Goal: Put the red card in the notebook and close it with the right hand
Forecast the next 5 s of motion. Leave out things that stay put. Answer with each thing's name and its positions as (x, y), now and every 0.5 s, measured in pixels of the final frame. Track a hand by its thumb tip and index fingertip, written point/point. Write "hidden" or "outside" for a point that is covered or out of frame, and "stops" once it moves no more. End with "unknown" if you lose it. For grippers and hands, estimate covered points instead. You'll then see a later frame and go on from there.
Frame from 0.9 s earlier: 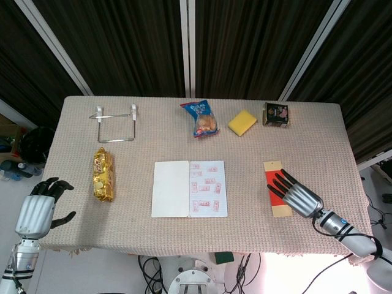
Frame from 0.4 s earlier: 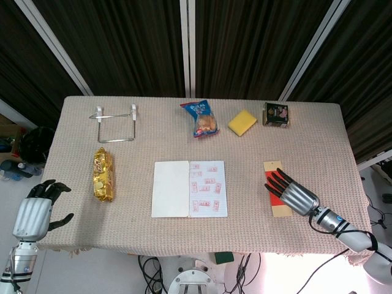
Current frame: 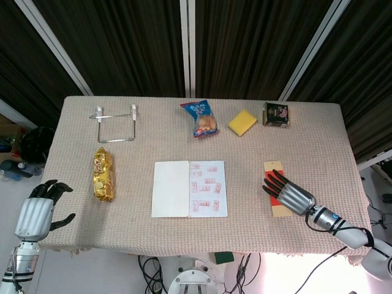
red card with tan ends: (277, 189) (277, 189) (277, 189) (281, 193) (280, 193) (269, 189) (235, 187) (208, 189) (202, 189) (201, 189) (198, 189)
left robot hand: (75, 214)/(72, 190) (74, 215)/(72, 190) (73, 215)/(71, 191) (73, 215)/(70, 191) (72, 216)/(70, 192) (72, 216)/(69, 192) (70, 216)/(67, 192) (66, 219)/(63, 194) stops
right robot hand: (273, 195)/(263, 187) (271, 194)/(264, 187) (271, 192)/(265, 187) (271, 194)/(266, 189) (270, 192)/(265, 188) (260, 188)/(255, 183) (225, 186)/(219, 183) (198, 190)/(192, 187) (193, 191)/(186, 188) (191, 191)/(180, 185) (186, 191)/(171, 184)

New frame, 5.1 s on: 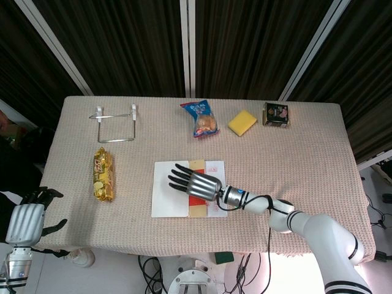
white and yellow notebook: (189, 189) (188, 190) (188, 190) (188, 190) (188, 190) (189, 188) (192, 186) (195, 184) (207, 184) stops
right robot hand: (185, 191)/(169, 184) (187, 193)/(171, 184) (197, 192)/(183, 180) (189, 217)/(162, 198) (175, 222)/(151, 200) (173, 217)/(151, 198) (178, 213)/(157, 193) (178, 211)/(158, 194) (182, 208)/(162, 190) (207, 205)/(189, 185) (256, 199)/(242, 172)

